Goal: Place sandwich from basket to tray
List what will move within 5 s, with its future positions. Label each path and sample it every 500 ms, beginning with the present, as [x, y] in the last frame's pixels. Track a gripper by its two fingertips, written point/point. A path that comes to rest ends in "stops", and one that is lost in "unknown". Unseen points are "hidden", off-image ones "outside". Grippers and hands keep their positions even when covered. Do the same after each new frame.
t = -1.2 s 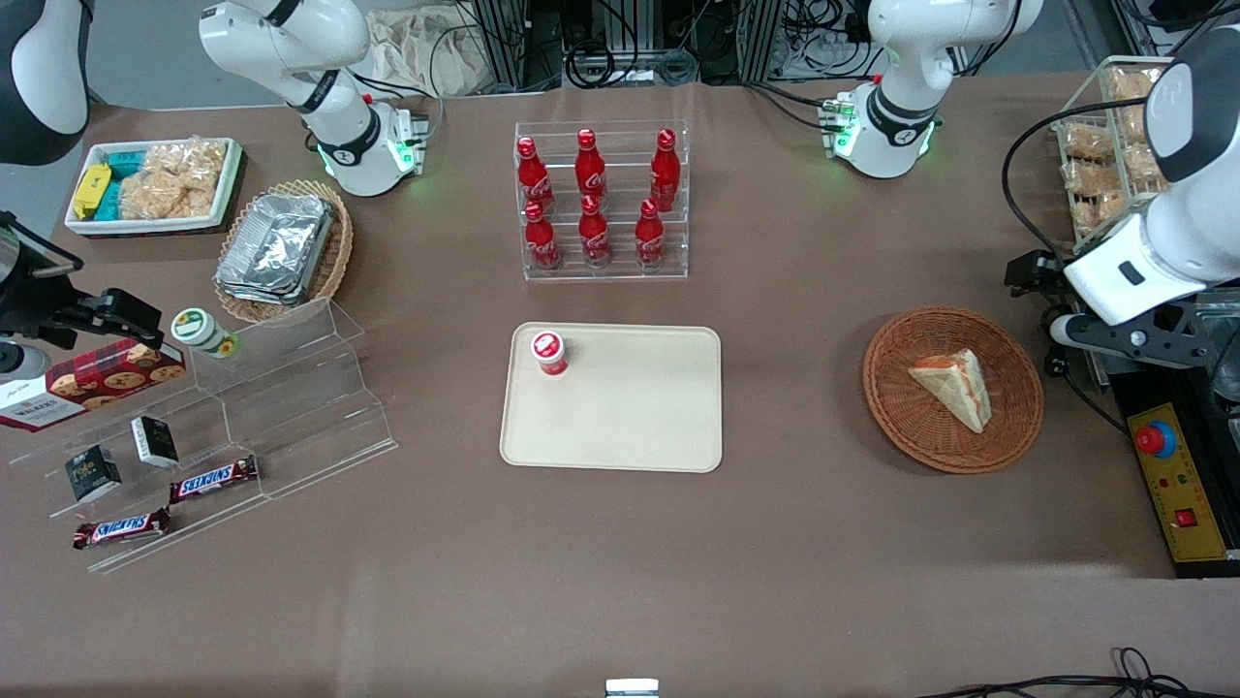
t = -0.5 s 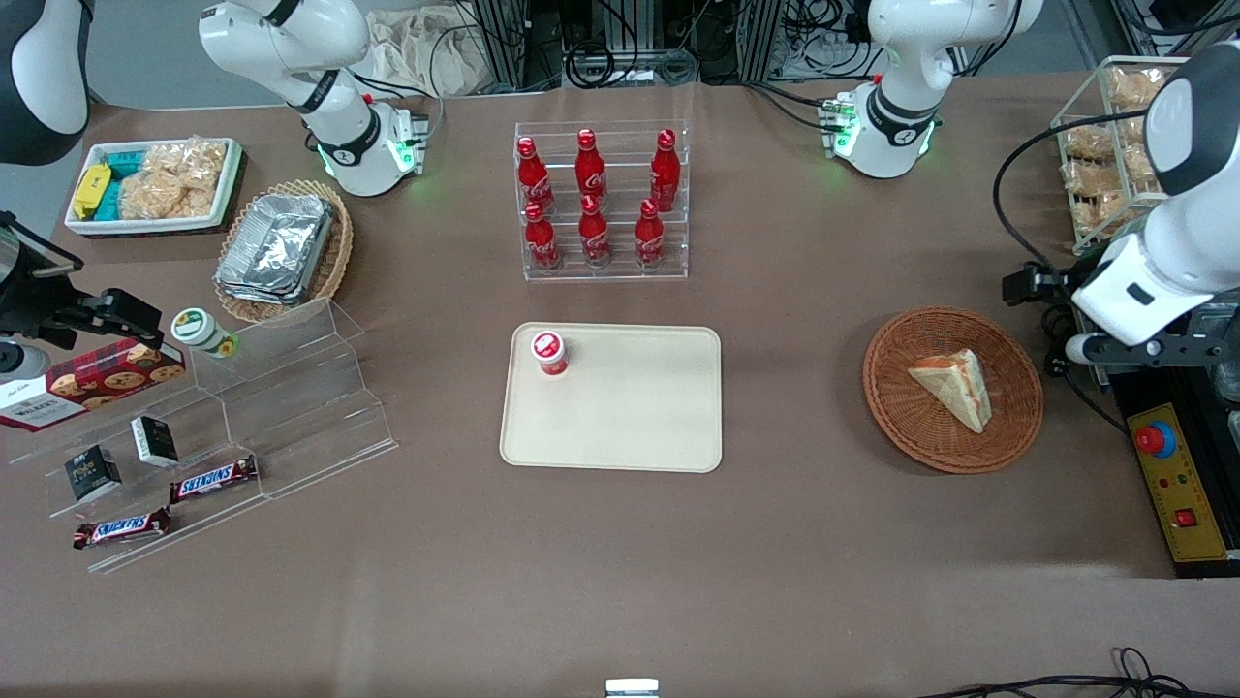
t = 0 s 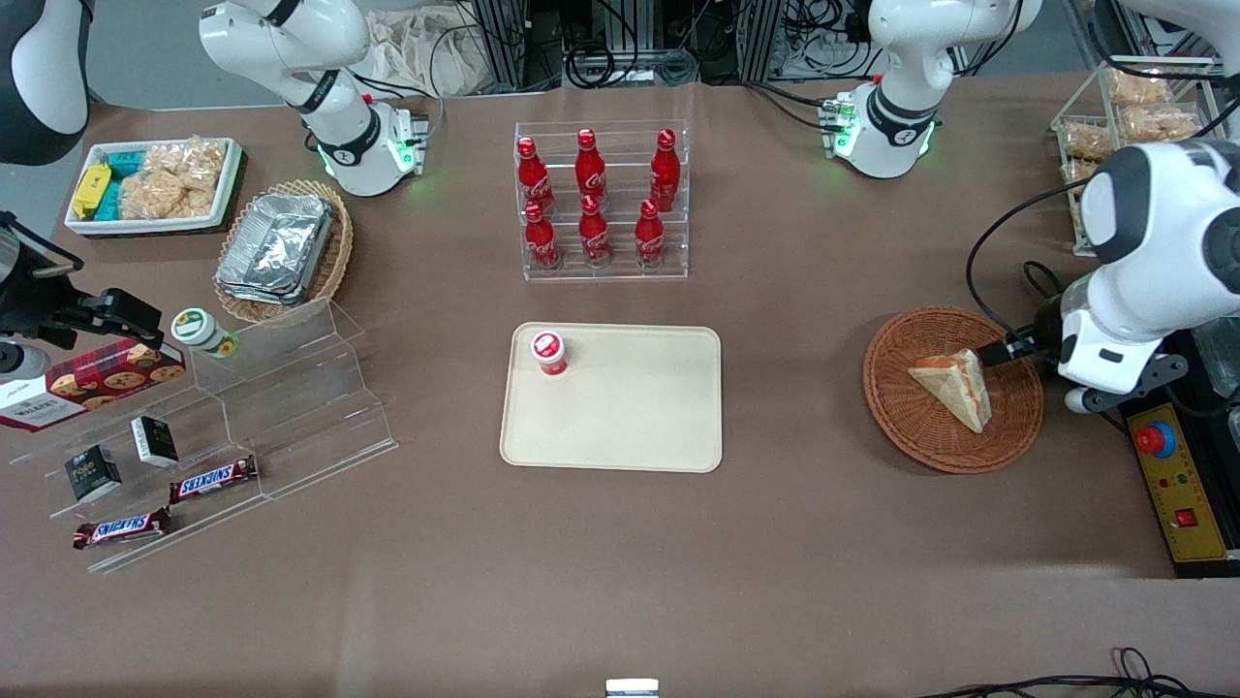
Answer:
triangular sandwich: [955, 386] [955, 386] [964, 388] [973, 390] [975, 390] [948, 381] [801, 384] [700, 418] [684, 421] stops
gripper: [989, 363]/[1045, 338] [968, 392]/[1001, 353] [954, 401]/[984, 361] [947, 392]/[966, 364] [987, 385]/[997, 372] [974, 361]/[985, 353] [783, 366]/[795, 363] [690, 403]/[700, 400] [677, 409]/[700, 404] [713, 388]/[771, 373] [864, 354]/[932, 346]

